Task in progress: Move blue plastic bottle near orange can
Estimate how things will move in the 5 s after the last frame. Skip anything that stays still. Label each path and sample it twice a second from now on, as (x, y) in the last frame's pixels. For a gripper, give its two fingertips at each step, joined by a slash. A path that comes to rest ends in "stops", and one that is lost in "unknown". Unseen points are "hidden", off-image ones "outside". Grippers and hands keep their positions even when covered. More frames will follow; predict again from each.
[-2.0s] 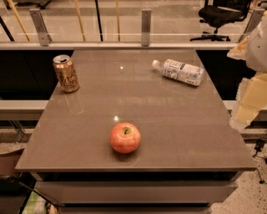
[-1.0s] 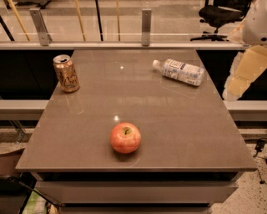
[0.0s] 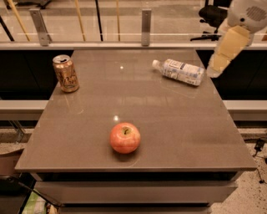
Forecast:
robot gripper with yellow fingers: (212, 75)/(219, 31) (205, 72)/(213, 33) (198, 69)/(207, 34) (196, 71)/(204, 38) (194, 73)/(202, 42) (190, 74)/(197, 45) (185, 75)/(192, 48) (180, 78)/(187, 52) (175, 81)/(182, 56) (174, 80)/(181, 58) (173, 79)/(180, 60)

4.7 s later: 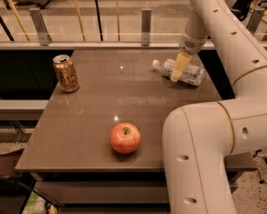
clear plastic bottle with blue label: (180, 72) (179, 71) (178, 70) (177, 69) (177, 69) (176, 67) (175, 63) (172, 62) (164, 64) (155, 65) (146, 66)
robot gripper with yellow fingers: (174, 80)/(181, 59) (173, 79)/(180, 60) (173, 77)/(179, 62) (172, 76)/(178, 63) (172, 76)/(178, 63) (170, 75)/(176, 61) (169, 71)/(175, 57) (165, 69)/(173, 56) (156, 71)/(166, 57) (147, 72)/(159, 59) (137, 73)/(150, 60)

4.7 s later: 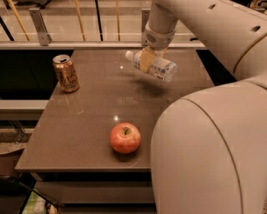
clear plastic bottle with blue label: (152, 66) (143, 66) (133, 67) (125, 67) (121, 68) (117, 69) (112, 70) (107, 74) stops
robot gripper with yellow fingers: (144, 73)/(157, 60) (134, 73)/(147, 60) (124, 74)/(137, 61) (116, 75)/(130, 61) (112, 75)/(127, 62) (108, 75)/(122, 63) (102, 76)/(118, 65) (96, 78)/(113, 68) (93, 79)/(111, 69) (93, 79)/(111, 69) (87, 79)/(117, 67)

